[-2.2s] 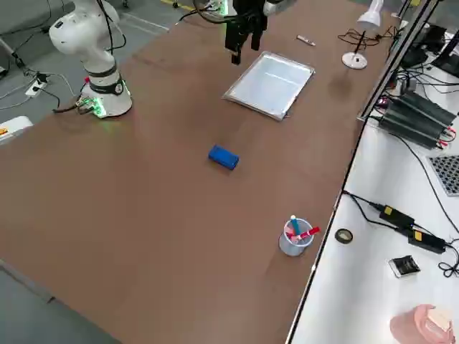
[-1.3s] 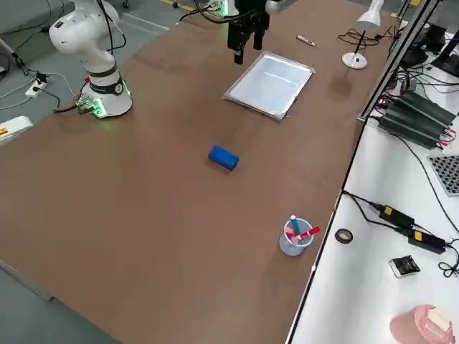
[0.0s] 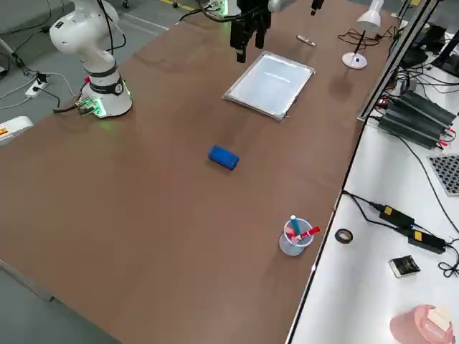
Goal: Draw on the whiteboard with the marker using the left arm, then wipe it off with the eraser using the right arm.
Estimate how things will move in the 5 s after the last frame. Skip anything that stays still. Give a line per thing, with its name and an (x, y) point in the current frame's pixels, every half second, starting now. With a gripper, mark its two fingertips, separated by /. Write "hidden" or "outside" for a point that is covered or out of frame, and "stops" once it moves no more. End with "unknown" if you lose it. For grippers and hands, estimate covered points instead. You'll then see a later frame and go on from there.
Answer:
robot's left gripper: (313, 15)/(318, 9) (306, 25)/(312, 20) (302, 33)/(309, 28) (302, 36)/(307, 32) (301, 38)/(306, 35) (301, 39)/(305, 36) (300, 40)/(304, 37) (300, 40)/(303, 38) (302, 40)/(303, 39) (300, 37)/(302, 36) (295, 33)/(295, 33)

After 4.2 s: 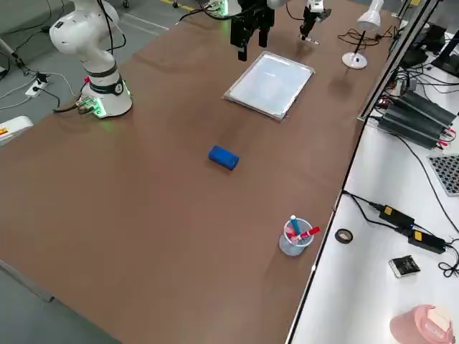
white marker: (308, 39) (301, 40) (295, 41) (288, 45) (281, 54) (274, 63) (268, 70) (266, 73) (264, 75) (265, 76) (267, 76)
robot's left gripper: (303, 39)/(304, 38) (299, 34)/(300, 33) (292, 35)/(292, 34) (286, 40)/(284, 40) (280, 49)/(277, 48) (273, 59)/(269, 58) (270, 64)/(267, 63) (267, 68)/(264, 67) (266, 71)/(263, 69) (269, 72)/(265, 70) (270, 72)/(267, 71)

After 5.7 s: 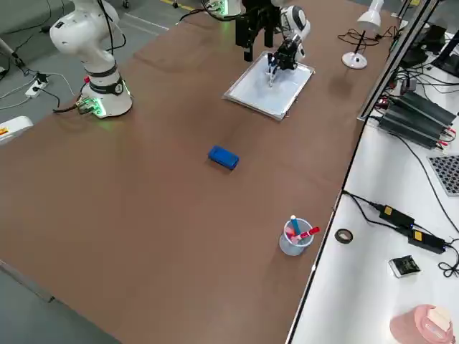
white marker: (271, 76) (270, 74) (271, 71) (274, 68) (276, 65) (285, 57) (294, 46) (301, 35) (308, 26) (317, 20) (318, 26)
robot's left gripper: (275, 72)/(271, 71) (274, 71)/(271, 70) (271, 69)/(268, 68) (275, 68)/(272, 67) (278, 65)/(275, 64) (287, 54)/(284, 53) (291, 42)/(290, 41) (295, 32)/(295, 30) (304, 25)/(304, 24) (312, 19)/(313, 17) (314, 22)/(316, 21)
robot's right gripper: (249, 60)/(268, 47) (250, 60)/(268, 47) (250, 60)/(268, 47) (250, 60)/(268, 47) (249, 60)/(268, 47) (248, 63)/(266, 50) (245, 73)/(259, 58) (251, 102)/(263, 86) (254, 140)/(265, 122) (247, 159)/(257, 142) (233, 161)/(243, 145)

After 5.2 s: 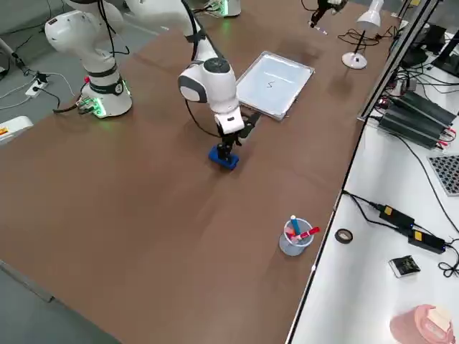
white marker: (318, 28) (312, 33) (307, 39) (312, 34) (317, 29) (318, 31) (317, 38) stops
robot's left gripper: (312, 26)/(313, 25) (305, 33)/(307, 32) (301, 38)/(302, 36) (299, 39)/(302, 37) (305, 35)/(310, 30) (310, 29)/(316, 22) (308, 31)/(314, 24) (317, 23)/(324, 16) (326, 2)/outside outside outside
robot's right gripper: (229, 161)/(239, 145) (226, 163)/(236, 146) (221, 163)/(231, 147) (221, 163)/(231, 147) (220, 163)/(230, 147) (220, 163)/(230, 147) (220, 164)/(230, 148) (220, 164)/(230, 149) (220, 165)/(229, 150) (221, 165)/(229, 153) (222, 165)/(228, 155)

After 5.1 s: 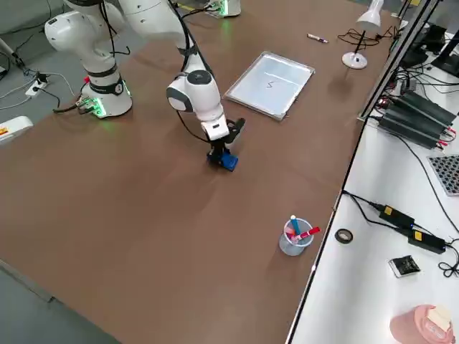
blue eraser: (223, 159) (241, 139) (258, 119) (261, 106) (264, 93) (265, 86) (263, 87) (266, 82) (271, 79) (276, 76) (279, 74)
robot's right gripper: (222, 165)/(228, 155) (232, 156)/(239, 147) (256, 125)/(264, 117) (269, 97)/(277, 90) (266, 89)/(274, 83) (261, 92)/(268, 87) (260, 91)/(268, 86) (264, 86)/(271, 81) (269, 84)/(276, 80) (274, 81)/(282, 76) (277, 77)/(285, 72)

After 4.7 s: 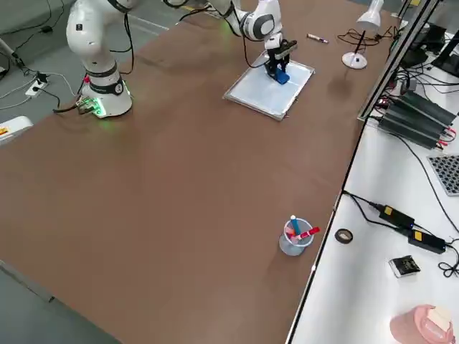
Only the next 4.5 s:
blue eraser: (278, 75) (279, 73) (280, 71) (279, 72) (272, 77) (263, 91) (254, 107) (245, 122) (238, 136) (231, 150)
robot's right gripper: (276, 79)/(284, 74) (277, 77)/(285, 72) (276, 78)/(284, 74) (278, 67)/(287, 63) (270, 77)/(278, 72) (267, 98)/(274, 92) (259, 114)/(264, 108) (241, 126)/(247, 119) (234, 140)/(239, 132) (227, 159)/(234, 150)

